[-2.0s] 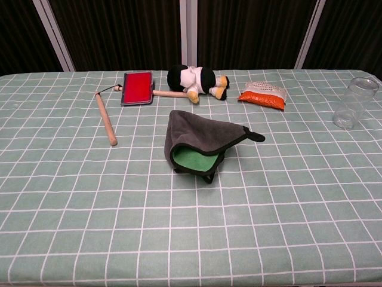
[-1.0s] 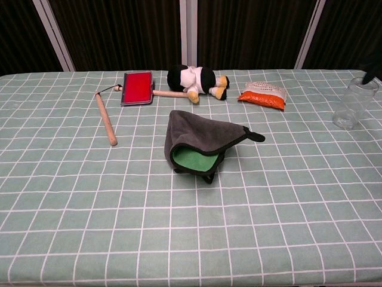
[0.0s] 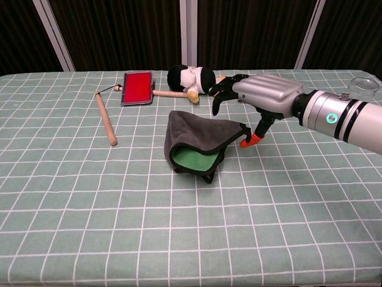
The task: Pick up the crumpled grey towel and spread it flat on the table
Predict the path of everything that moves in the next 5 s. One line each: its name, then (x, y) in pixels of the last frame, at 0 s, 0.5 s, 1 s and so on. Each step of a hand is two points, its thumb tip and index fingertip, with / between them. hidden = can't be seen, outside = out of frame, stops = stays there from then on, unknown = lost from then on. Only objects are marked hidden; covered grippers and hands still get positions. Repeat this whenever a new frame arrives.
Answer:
grey and green towel: (199, 142) (195, 144) (193, 142) (189, 125) (188, 84) (183, 74) (168, 86) (164, 88) (169, 85) (171, 85) (176, 84)
left robot hand: outside outside outside outside (81, 112)/(92, 77) (93, 116)/(100, 88) (117, 114)/(116, 102) (145, 117)/(136, 109) (159, 127)/(146, 116) (152, 125)/(141, 118) (139, 112)/(130, 108)
right robot hand: (241, 145)/(215, 114) (218, 136)/(199, 115) (207, 117)/(201, 108) (192, 73)/(186, 63) (191, 23)/(187, 13) (174, 9)/(170, 3) (147, 19)/(143, 10) (141, 20)/(137, 9) (147, 14)/(143, 4) (158, 17)/(155, 6) (186, 15)/(185, 4)

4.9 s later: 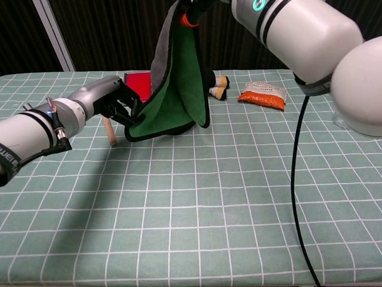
grey and green towel: (175, 85) (182, 81) (182, 70) (170, 56) (175, 102) (184, 135) (191, 150) (195, 157) (195, 157) (195, 157) (202, 168)
left robot hand: (143, 118)/(135, 115) (121, 87)/(111, 82) (100, 55)/(88, 49) (89, 32)/(79, 25) (96, 101)/(86, 96) (100, 149)/(95, 138) (99, 173)/(119, 135) (84, 160)/(109, 112) (70, 141)/(90, 93) (68, 135)/(86, 87) (71, 135)/(90, 88)
right robot hand: (180, 18)/(179, 6) (211, 10)/(211, 1) (235, 13)/(240, 5) outside (239, 70)/(239, 64) (254, 117)/(255, 105) (262, 151)/(253, 117) (265, 165)/(254, 128) (250, 166)/(246, 146) (248, 171)/(248, 161) (271, 193)/(265, 184)

